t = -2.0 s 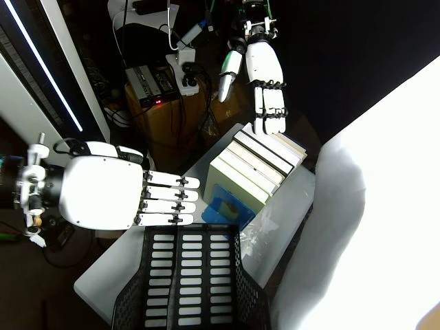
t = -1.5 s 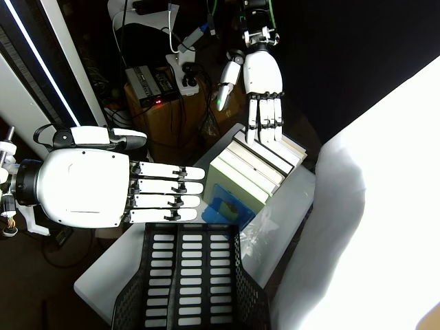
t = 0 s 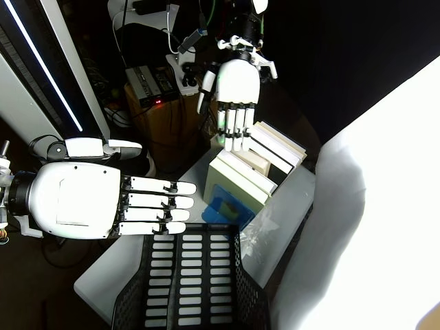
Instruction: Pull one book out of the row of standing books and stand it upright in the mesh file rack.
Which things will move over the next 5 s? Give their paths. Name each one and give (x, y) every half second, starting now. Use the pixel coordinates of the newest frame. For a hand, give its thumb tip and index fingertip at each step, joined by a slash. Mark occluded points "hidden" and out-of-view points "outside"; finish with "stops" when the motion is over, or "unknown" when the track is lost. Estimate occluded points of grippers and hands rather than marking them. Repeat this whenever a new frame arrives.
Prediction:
cream paperback book: (238, 166) (232, 164) (226, 161) (222, 159) stops
left robot hand: (142, 148)/(196, 188) (141, 149)/(196, 189) (141, 150)/(195, 189) (141, 151)/(195, 191) (154, 144)/(200, 162) (167, 137)/(206, 133) (181, 129)/(218, 114) (196, 120)/(235, 101) (205, 124)/(243, 99) (209, 126)/(248, 100) (202, 131)/(243, 100)
right robot hand: (199, 113)/(221, 144) (188, 106)/(208, 136) (177, 98)/(195, 128) (175, 94)/(186, 122) (207, 80)/(234, 103) (238, 65)/(281, 84) (259, 58)/(304, 75) (273, 56)/(310, 72) (276, 54)/(313, 69) (277, 56)/(304, 69) (278, 56)/(301, 65)

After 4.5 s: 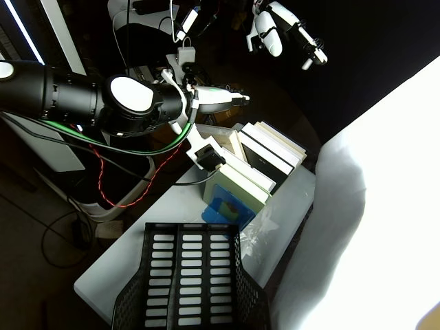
cream paperback book: (223, 158) (223, 158) (223, 158) (223, 158) (223, 158) (223, 159) (222, 156) (222, 149) (227, 142) (237, 131) (275, 107)
left robot hand: (209, 126)/(248, 100) (202, 131)/(243, 100) (197, 137)/(239, 101) (195, 145)/(235, 116) (200, 150)/(236, 124) (205, 155)/(230, 136) (205, 152)/(227, 134) (203, 142)/(230, 122) (206, 131)/(238, 110) (214, 113)/(258, 93) (242, 89)/(284, 62)
right robot hand: (277, 56)/(304, 69) (278, 56)/(301, 65) (279, 58)/(299, 64) (278, 59)/(312, 69) (278, 58)/(315, 68) (278, 56)/(316, 64) (277, 55)/(316, 62) (277, 54)/(316, 62) (280, 55)/(322, 64) (280, 56)/(325, 65) (280, 56)/(326, 65)

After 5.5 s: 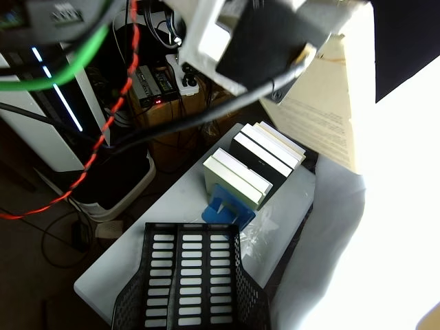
cream paperback book: (313, 82) (326, 110) (295, 142) (265, 175) (234, 201) (215, 222) (208, 251) (209, 263) (200, 270) (193, 265) (195, 264)
left robot hand: (269, 65)/(309, 31) (271, 120)/(327, 58) (247, 148)/(304, 89) (224, 176)/(282, 120) (205, 197)/(244, 167) (192, 212)/(221, 196) (186, 230)/(209, 221) (189, 248)/(215, 234) (182, 254)/(209, 240) (175, 251)/(204, 237) (179, 252)/(206, 241)
right robot hand: (280, 55)/(326, 65) (280, 54)/(327, 66) (280, 53)/(327, 66) (280, 52)/(327, 67) (279, 52)/(326, 67) (276, 56)/(323, 70) (275, 58)/(322, 70) (274, 61)/(321, 72) stops

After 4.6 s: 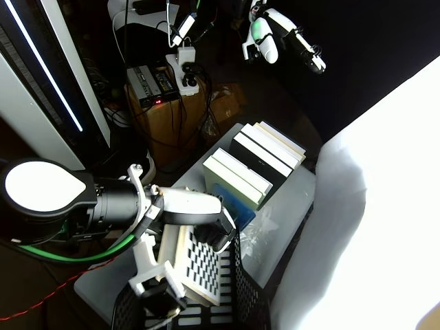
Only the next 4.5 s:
cream paperback book: (192, 263) (196, 264) (196, 271) (196, 275) (205, 278) (215, 283) (224, 282) stops
left robot hand: (173, 250)/(203, 236) (181, 252)/(207, 242) (180, 259)/(207, 249) (180, 263)/(205, 252) (182, 270)/(218, 251) (183, 273)/(225, 249) (190, 248)/(233, 227) (166, 173)/(229, 176) (153, 134)/(225, 143) (147, 112)/(222, 121)
right robot hand: (272, 63)/(319, 73) (272, 64)/(318, 73) (273, 63)/(319, 73) (273, 63)/(319, 73) (273, 63)/(319, 73) (273, 62)/(319, 72) (272, 63)/(318, 73) (264, 63)/(316, 77) (249, 67)/(307, 88) (235, 71)/(298, 99)

